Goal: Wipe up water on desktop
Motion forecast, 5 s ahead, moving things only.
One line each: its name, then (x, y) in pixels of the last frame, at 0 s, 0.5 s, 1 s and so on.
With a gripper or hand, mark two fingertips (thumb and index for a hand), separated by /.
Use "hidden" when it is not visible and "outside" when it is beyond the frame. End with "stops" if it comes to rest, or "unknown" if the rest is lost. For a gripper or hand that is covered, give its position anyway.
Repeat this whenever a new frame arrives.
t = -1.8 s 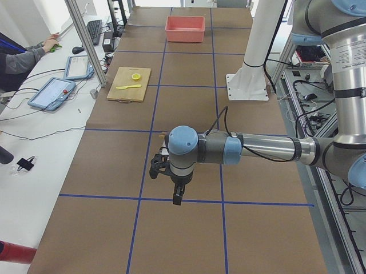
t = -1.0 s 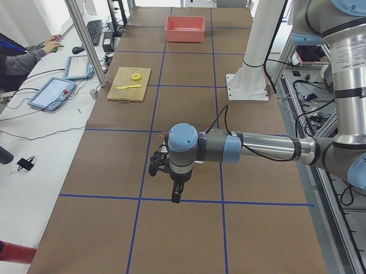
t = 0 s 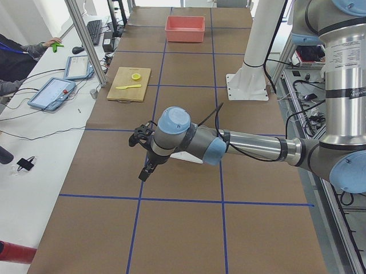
dark grey cloth: hidden hidden hidden (179, 143) (179, 143) (179, 143) (175, 132) (167, 111) (158, 90) (160, 71) (166, 63)
hand on the left: (56, 43)/(62, 42) (55, 45)/(62, 42) (54, 47)/(61, 43) (54, 48)/(61, 43) (53, 48)/(61, 44) (53, 48)/(61, 44) (53, 48)/(61, 44) (53, 48)/(60, 45) (53, 48)/(60, 45) (53, 48)/(60, 44) (64, 42)/(71, 38)
robot's left gripper: (144, 178)/(157, 162) (145, 169)/(158, 153) (158, 154)/(166, 138) (167, 147)/(173, 133) (171, 141)/(174, 134) (171, 138)/(172, 136) (171, 132)/(171, 131) (160, 108)/(160, 108) (157, 83)/(157, 83) (158, 63)/(158, 63) (169, 48)/(169, 48)
robot's right gripper: (186, 1)/outside (185, 2)/outside (185, 3)/outside (185, 3)/outside (185, 3)/outside (185, 3)/outside (185, 3)/outside (180, 6)/(179, 2) (177, 24)/(172, 20) (180, 45)/(174, 41) (182, 55)/(177, 50)

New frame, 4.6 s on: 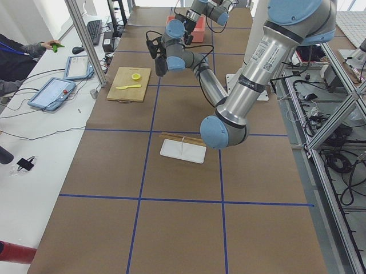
dark grey cloth: (162, 66) (168, 61) (174, 57) (176, 59) (173, 59) (171, 53) (173, 51) (177, 54) (180, 58) (181, 66) (182, 73)
hand on the left: (53, 47)/(61, 43) (68, 39)/(75, 35) (84, 31)/(89, 27) (91, 27)/(96, 23) (83, 25)/(87, 22) (58, 21)/(61, 18) (27, 19)/(28, 16) (12, 24)/(11, 20) (3, 26)/(0, 22) stops
robot's left gripper: (161, 58)/(161, 58) (172, 46)/(172, 46) (176, 45)/(176, 45) (176, 49)/(176, 47) (169, 71)/(167, 56) (153, 115)/(159, 99) (146, 173)/(157, 156) (149, 193)/(161, 175) (149, 195)/(161, 176) stops
robot's right gripper: (182, 49)/(175, 44) (182, 55)/(177, 51) (180, 54)/(178, 53) (178, 52)/(178, 52) (173, 47)/(173, 47) (170, 41)/(170, 41) (176, 38)/(175, 38) (184, 39)/(184, 38) (181, 58)/(181, 58) (185, 72)/(185, 72) (188, 66)/(188, 65)

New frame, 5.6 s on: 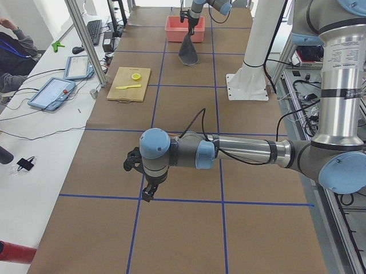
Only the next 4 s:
dark grey cloth: (188, 51) (188, 33) (188, 16) (188, 20) (189, 25) (189, 29) stops
hand on the left: (5, 24)/(0, 21) (5, 23)/(0, 20) (5, 23)/(0, 19) (5, 23)/(0, 19) (5, 22)/(0, 19) (5, 22)/(0, 19) (5, 22)/(0, 19) (16, 23)/(16, 21) (27, 25)/(31, 22)
hand on the right: outside outside outside outside outside outside (36, 51)/(41, 55) (44, 49)/(49, 53) (51, 47)/(57, 51)
robot's left gripper: (151, 197)/(162, 178) (151, 197)/(163, 178) (152, 197)/(163, 178) (151, 197)/(163, 178) (153, 199)/(164, 179) (161, 207)/(171, 187) (165, 210)/(174, 189) (167, 211)/(174, 190) (169, 212)/(176, 191)
robot's right gripper: (188, 38)/(188, 38) (187, 14)/(187, 13) outside outside (190, 2)/outside (193, 4)/outside (195, 4)/outside stops

